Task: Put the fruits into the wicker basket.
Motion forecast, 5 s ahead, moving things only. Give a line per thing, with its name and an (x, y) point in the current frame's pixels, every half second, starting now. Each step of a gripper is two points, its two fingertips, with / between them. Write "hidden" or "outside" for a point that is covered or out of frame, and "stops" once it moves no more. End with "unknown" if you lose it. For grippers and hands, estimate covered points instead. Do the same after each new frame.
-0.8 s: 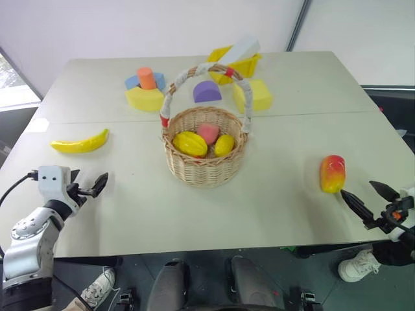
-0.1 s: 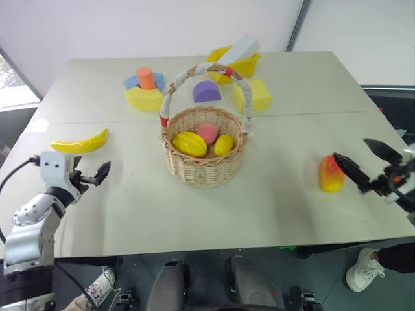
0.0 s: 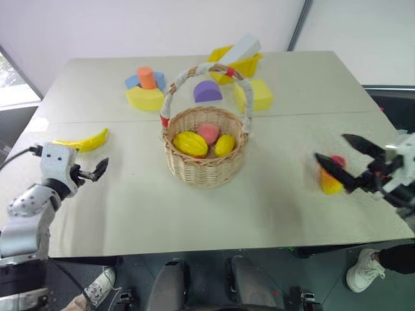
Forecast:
yellow banana: (81, 144) (81, 144) (88, 138) (101, 129) (113, 121) (183, 133) (216, 140) (211, 139) stops
red and yellow mango: (332, 174) hidden hidden hidden (332, 174) (332, 174) (332, 174) (333, 174) (338, 170) (298, 150) (216, 138)
left gripper: (78, 151)/(108, 157) (72, 143)/(94, 156) (79, 136)/(95, 151) (93, 130)/(106, 143) (108, 123)/(117, 136) (173, 120)/(185, 143) (219, 125)/(231, 156) (238, 140)/(249, 175) (231, 139)/(242, 173) (199, 134)/(213, 164) (170, 130)/(188, 155)
right gripper: (314, 153)/(342, 135) (251, 163)/(270, 131) (226, 165)/(241, 127) (225, 162)/(240, 124) (224, 159)/(239, 121) (238, 153)/(255, 118) (279, 153)/(302, 133) (325, 163)/(350, 156) (325, 168)/(348, 157) (288, 157)/(305, 141) (211, 143)/(226, 115)

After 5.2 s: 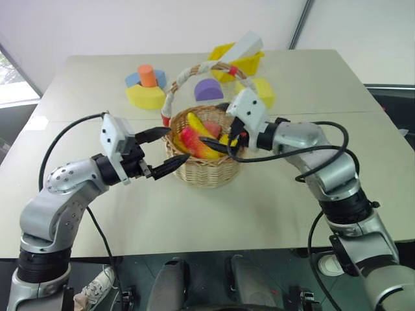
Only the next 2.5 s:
yellow banana: (211, 138) (208, 138) (211, 138) (251, 129) (302, 117) (331, 110)
red and yellow mango: (200, 144) (199, 147) (202, 147) (242, 137) (292, 124) (320, 115)
wicker basket: (206, 136) (202, 136) (204, 136) (248, 126) (302, 114) (332, 106)
left gripper: (171, 129)/(191, 154) (184, 135)/(202, 161) (191, 134)/(209, 159) (187, 131)/(206, 154) (182, 127)/(202, 148) (158, 128)/(180, 144)
right gripper: (198, 138)/(215, 106) (235, 142)/(256, 116) (236, 117)/(249, 113) (282, 113)/(295, 112) (338, 110)/(353, 111) (356, 128)/(384, 122)

